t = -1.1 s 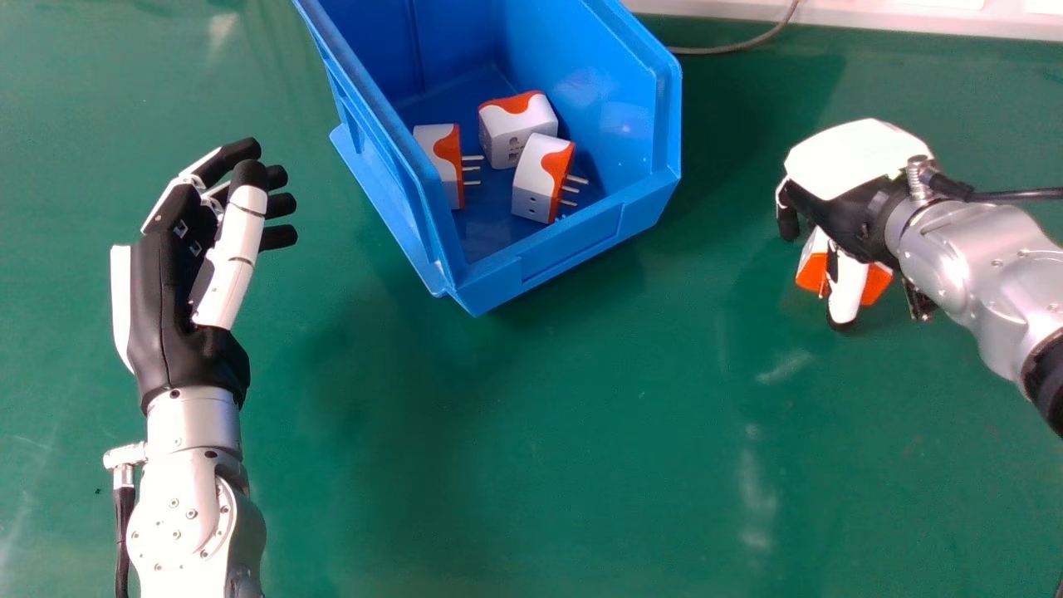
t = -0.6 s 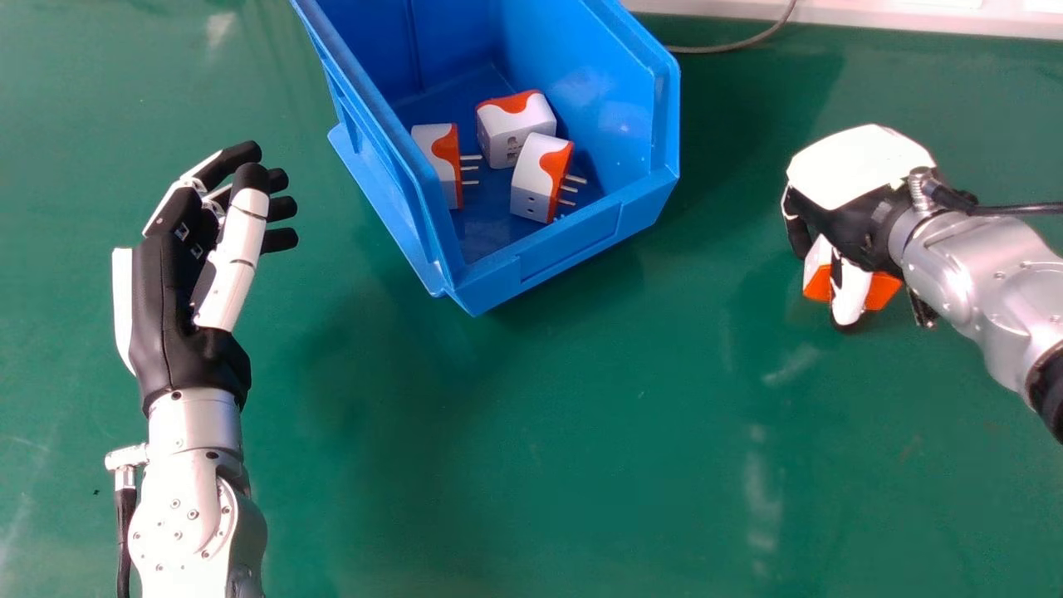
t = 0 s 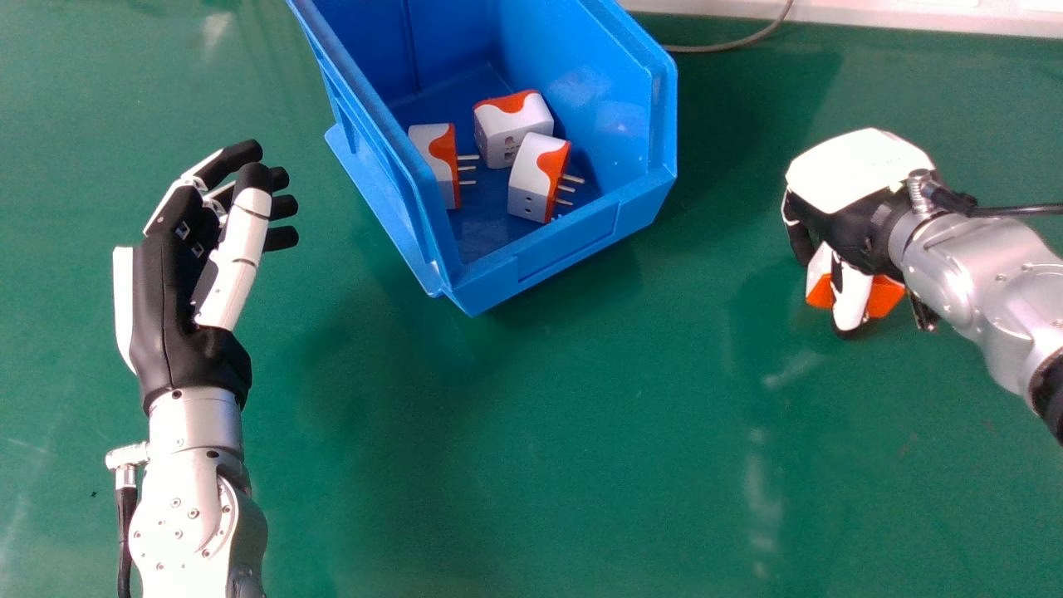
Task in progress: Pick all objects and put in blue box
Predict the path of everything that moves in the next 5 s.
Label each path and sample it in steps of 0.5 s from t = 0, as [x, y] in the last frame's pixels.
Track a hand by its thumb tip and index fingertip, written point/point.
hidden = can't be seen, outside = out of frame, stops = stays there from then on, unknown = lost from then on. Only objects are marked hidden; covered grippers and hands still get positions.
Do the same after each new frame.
white and orange plug adapter: [855, 279] [821, 279] [806, 223] [791, 168] [764, 122] [710, 103] [642, 106] [569, 114] [497, 121] [519, 156] [521, 158]
left robot hand: [254, 168]/[256, 148] [257, 164]/[259, 143] [255, 164]/[256, 142] [252, 164]/[253, 142] [251, 164]/[250, 141] [262, 164]/[257, 141] [277, 164]/[269, 140] [276, 162]/[270, 138] stops
right robot hand: [845, 331]/[807, 261] [806, 326]/[772, 252] [778, 278]/[760, 187] [751, 231]/[748, 122] [714, 191]/[721, 67] [660, 176]/[662, 43] [600, 182]/[589, 49] [543, 188]/[514, 68] [487, 194]/[438, 86] [521, 215]/[470, 137] [526, 214]/[475, 149]

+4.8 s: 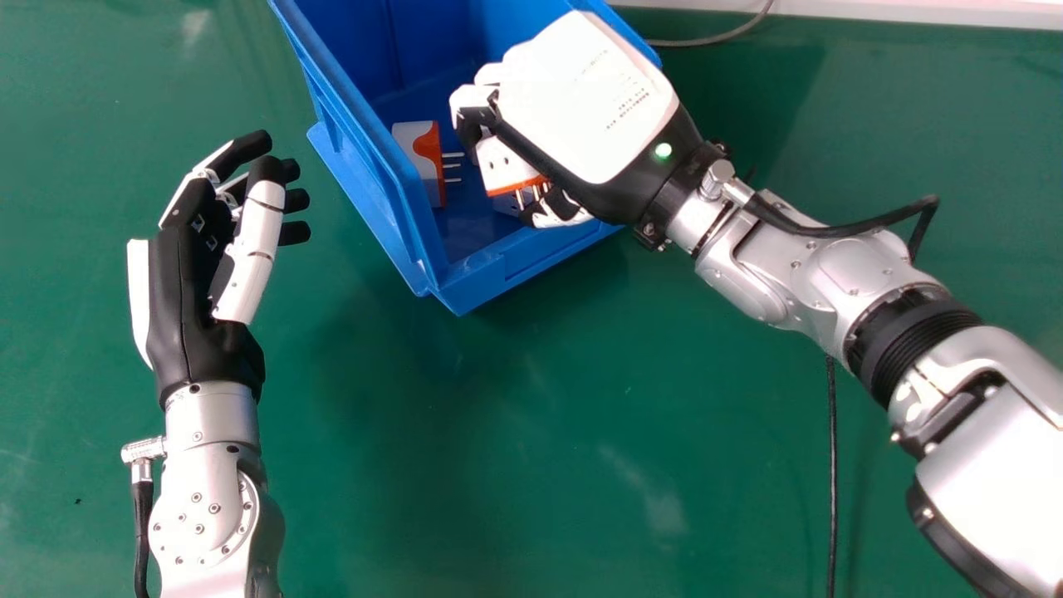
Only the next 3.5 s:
white and orange plug adapter: [520, 159] [523, 156] [533, 148] [550, 136] stops
right robot hand: [525, 216]/[473, 146] [528, 211]/[477, 154] [541, 203]/[478, 146] [548, 193]/[472, 88] [522, 221]/[433, 28] [575, 244]/[551, 54] [629, 267]/[669, 79] [683, 291]/[787, 105]

